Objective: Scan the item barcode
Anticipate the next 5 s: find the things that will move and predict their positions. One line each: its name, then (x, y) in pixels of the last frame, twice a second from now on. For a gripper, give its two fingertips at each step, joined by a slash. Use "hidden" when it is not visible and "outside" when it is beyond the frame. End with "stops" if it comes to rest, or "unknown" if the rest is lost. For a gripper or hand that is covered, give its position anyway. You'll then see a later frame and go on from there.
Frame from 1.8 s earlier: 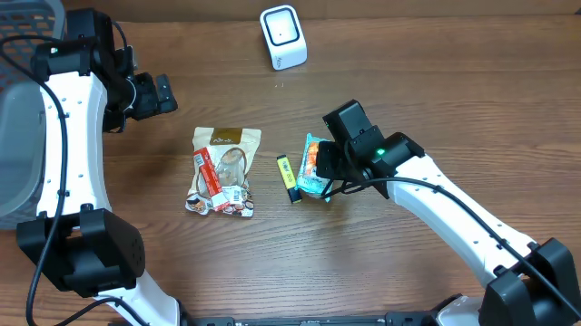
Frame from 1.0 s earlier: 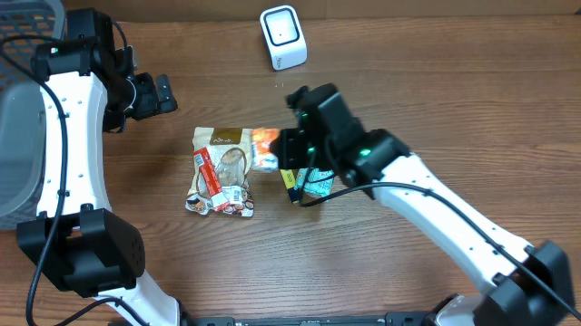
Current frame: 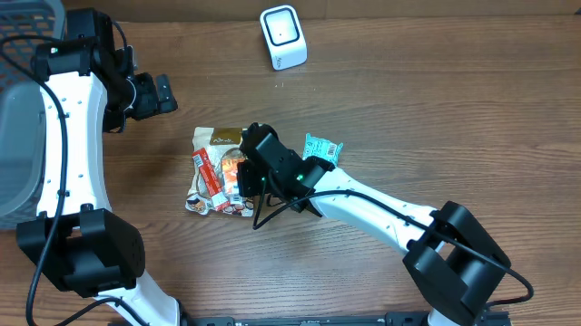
teal wipes packet: (319, 168) (319, 168) (319, 168) (319, 168) (318, 168) (314, 167) (295, 162) (276, 152) stops
robot's right gripper: (242, 176)/(243, 176) (234, 179)/(247, 177) (233, 166)/(255, 161) (304, 152)/(327, 153) (310, 165)/(340, 169) (303, 167)/(326, 171) (294, 167)/(318, 170) (296, 164)/(321, 165) (297, 169)/(331, 168) (292, 175)/(335, 169) (298, 170)/(341, 163)

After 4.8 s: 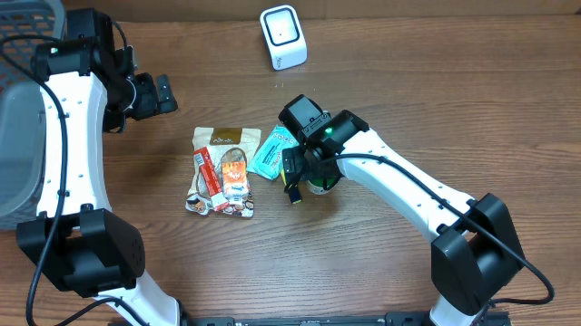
green-lidded jar: (321, 176) (321, 176) (334, 174) (346, 173) stops
robot's right gripper: (296, 172)/(339, 166) (300, 174)/(342, 168) (318, 175)/(353, 172) (333, 164)/(374, 164) (309, 127)/(331, 128) (295, 155)/(314, 154) (293, 182)/(308, 179) (293, 192)/(308, 189) (292, 193)/(304, 191) stops

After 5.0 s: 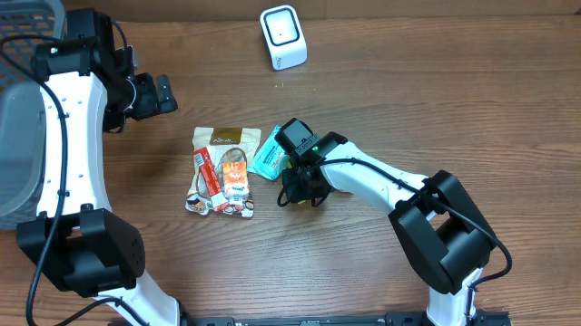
small orange packet: (234, 179) (234, 179) (234, 179) (234, 179) (234, 179) (234, 179) (234, 179) (234, 179) (247, 182) (256, 186) (258, 187)
green-lidded jar: (349, 172) (349, 172) (349, 172) (349, 172) (349, 172) (349, 172) (354, 173) (359, 175) stops
yellow highlighter: (294, 178) hidden hidden hidden (289, 178) (289, 178) (289, 178) (289, 178) (286, 180) (283, 181) (281, 183)
robot's right gripper: (293, 195)/(305, 193) (302, 177)/(310, 175) (293, 185)/(300, 181) (283, 190)/(294, 183) (278, 180)/(297, 168) (295, 172)/(315, 162) (290, 184)/(307, 172) (294, 192)/(308, 181) (295, 194)/(300, 190) (288, 194)/(295, 187) (286, 193)/(294, 186)

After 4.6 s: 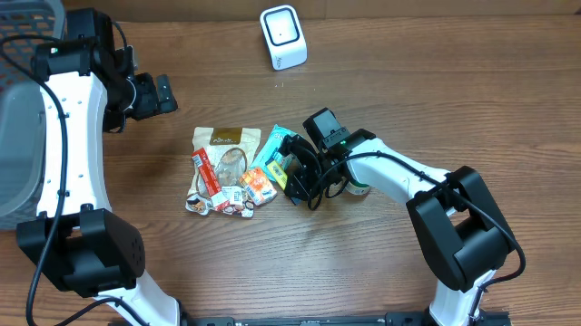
small orange packet: (258, 187) (258, 187) (258, 188) (258, 188) (255, 199) (255, 199) (257, 200) stops
yellow highlighter: (282, 181) (280, 183) (278, 185) (276, 187) (273, 195) (275, 197) (276, 199) (272, 192) (267, 183) (286, 219) (280, 231)
robot's right gripper: (287, 193)/(295, 186) (286, 193)/(293, 187) (291, 191)/(293, 190) (285, 196)/(287, 194) (281, 205)/(286, 200) (282, 212)/(290, 204) (288, 212)/(290, 210) (285, 203)/(287, 201) (284, 192)/(285, 191) (313, 235)/(314, 234) (304, 242)/(304, 240)

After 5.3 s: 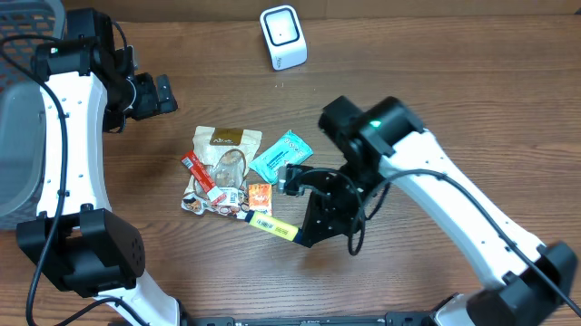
yellow highlighter: (278, 228) (291, 185) (298, 161) (298, 180) (300, 192) (302, 163) (298, 92) hidden hidden (292, 9) (292, 14)
robot's right gripper: (306, 241)/(306, 239) (316, 199)/(316, 198) (316, 185)/(316, 185) (314, 212)/(314, 212) (326, 239)/(327, 238) (324, 198)/(326, 197) (311, 116)/(313, 115) (305, 49)/(306, 48) (299, 20)/(300, 18) (308, 15)/(309, 13) (315, 28)/(316, 26)

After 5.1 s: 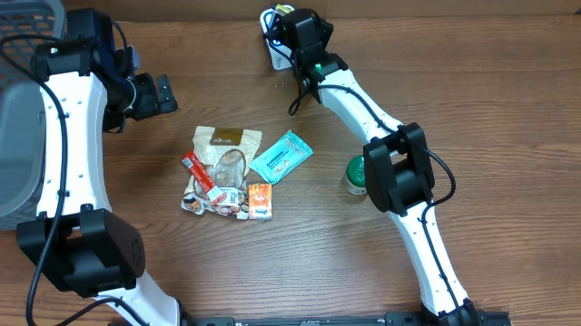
yellow highlighter: (292, 15) hidden hidden (476, 76) (459, 115) (448, 141) (448, 141) (448, 141) (448, 141) hidden (448, 141)
red stick packet: (203, 178) (203, 178) (203, 178) (203, 176) (198, 169) stops
robot's right gripper: (316, 28)/(317, 27) (319, 31)/(319, 29) (330, 9)/(332, 8) (457, 61)/(459, 61) (451, 142)/(452, 142) (434, 155)/(457, 162) (431, 125)/(457, 136) (376, 137)/(408, 145) (355, 145)/(392, 152) (342, 145)/(387, 151) (343, 152)/(385, 157)

